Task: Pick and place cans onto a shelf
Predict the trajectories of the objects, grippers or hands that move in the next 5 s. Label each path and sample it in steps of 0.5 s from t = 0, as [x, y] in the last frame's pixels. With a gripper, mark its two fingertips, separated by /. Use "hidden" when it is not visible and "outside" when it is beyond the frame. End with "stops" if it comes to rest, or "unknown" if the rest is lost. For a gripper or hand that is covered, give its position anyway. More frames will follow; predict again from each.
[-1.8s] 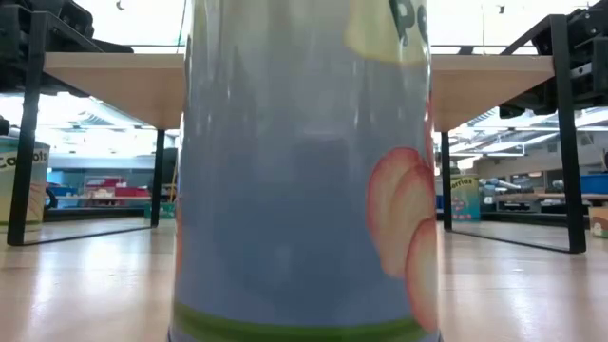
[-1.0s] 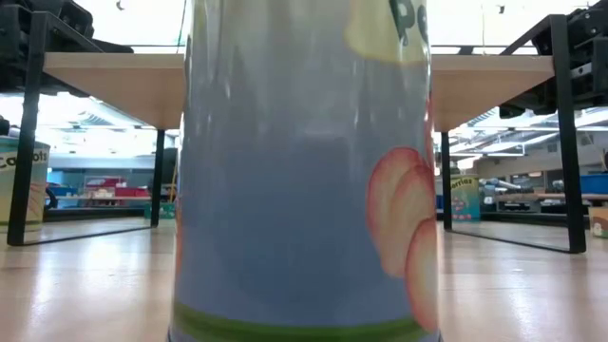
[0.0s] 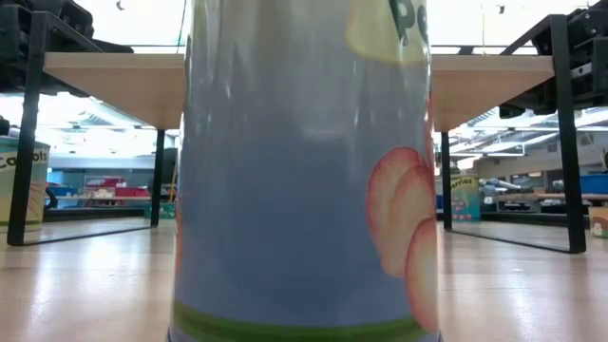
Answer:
right gripper: [471, 70]/[479, 70] [471, 70]/[479, 70] [471, 69]/[479, 69] [473, 63]/[480, 63] [474, 48]/[480, 45] [459, 45]/[465, 46] [479, 30]/[497, 36] [545, 74]/[561, 80] [595, 108]/[603, 110] [581, 121]/[606, 127] [562, 142]/[606, 146]

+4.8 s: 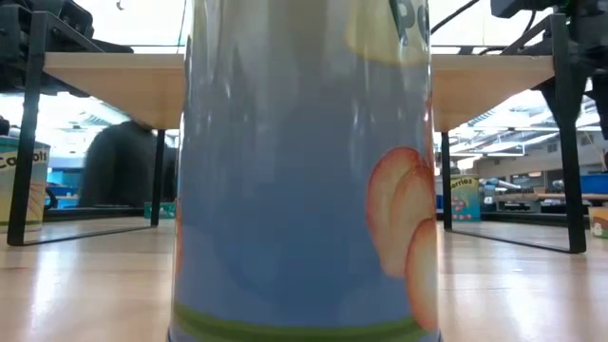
berries can: [464, 198] [464, 198] [464, 198] [464, 198] [464, 198] [464, 198] [464, 198] [456, 189] [447, 180] [436, 125] [425, 70]
right gripper: [567, 132]/[606, 141] [555, 157]/[606, 153] [489, 167]/[529, 166] [471, 170]/[509, 169] [453, 172]/[490, 172] [439, 178]/[475, 178] [445, 197]/[482, 200] [438, 197]/[476, 201] [431, 197]/[471, 201] [419, 140]/[454, 144] [407, 84]/[438, 87]

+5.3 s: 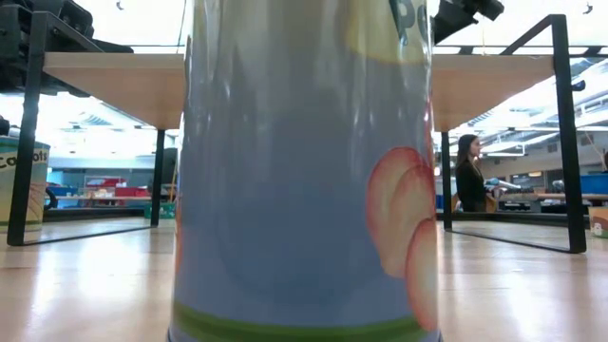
berries can: [418, 37] [431, 42] [436, 45] stops
left gripper: [133, 49]/[125, 52] [133, 49]/[125, 52] [133, 49]/[125, 52] [133, 49]/[125, 52] [133, 49]/[125, 52] [133, 49]/[125, 52] [148, 32]/[116, 35] [158, 22]/[110, 25] outside outside outside
right gripper: [400, 50]/[427, 52] [410, 55]/[441, 56] [409, 55]/[451, 53] outside outside outside outside outside outside outside outside

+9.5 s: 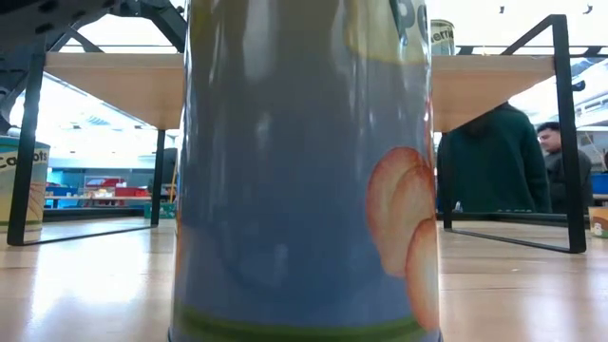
bright blue can: hidden hidden hidden hidden hidden hidden [404, 7] [410, 7] [411, 17] [411, 19] [431, 16]

